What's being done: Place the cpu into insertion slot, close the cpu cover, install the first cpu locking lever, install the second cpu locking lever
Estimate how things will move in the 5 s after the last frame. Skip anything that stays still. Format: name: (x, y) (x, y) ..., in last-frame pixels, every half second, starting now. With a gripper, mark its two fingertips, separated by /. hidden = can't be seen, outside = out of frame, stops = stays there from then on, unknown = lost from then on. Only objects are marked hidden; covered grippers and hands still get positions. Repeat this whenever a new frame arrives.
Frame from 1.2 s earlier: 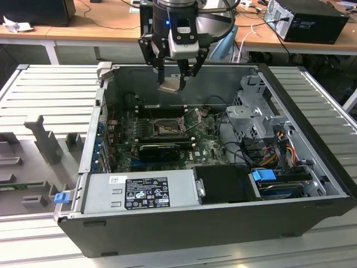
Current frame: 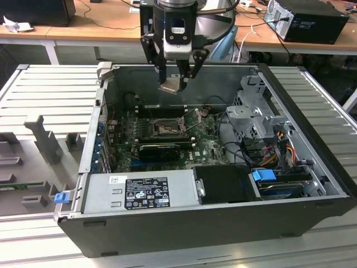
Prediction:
gripper: (181, 89)/(164, 83) (181, 90)/(164, 83) (181, 90)/(165, 83) (181, 90)/(166, 83) (181, 91)/(166, 83) (181, 91)/(167, 83) (181, 92)/(168, 83) (181, 93)/(169, 84) (181, 94)/(170, 84) (180, 96)/(171, 85) (180, 98)/(172, 87)

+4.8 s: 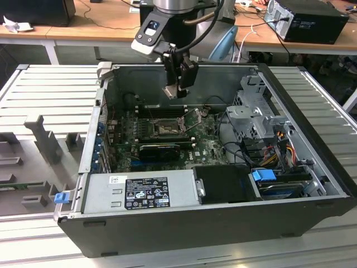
square silver CPU: (174, 90) (174, 93) (174, 96) (173, 99) (173, 101) (173, 103) (173, 104) (172, 106) stops
gripper: (180, 97)/(172, 86) (179, 100)/(173, 89) (178, 103)/(172, 92) (178, 107)/(172, 95) (177, 108)/(172, 97) (177, 109)/(172, 98) (177, 111)/(172, 99) (177, 113)/(172, 101) stops

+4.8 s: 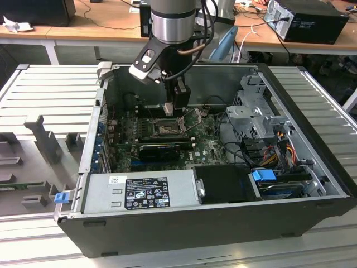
square silver CPU: (172, 108) (172, 109) (172, 110) (171, 111) (171, 112) (171, 113) (171, 115) (171, 117) (171, 120) stops
gripper: (177, 115)/(171, 103) (176, 116)/(171, 104) (176, 117)/(171, 105) (175, 118)/(171, 107) (175, 119)/(172, 108) (174, 120)/(173, 108) (174, 122)/(173, 110) (174, 126)/(172, 114) (173, 128)/(172, 116) stops

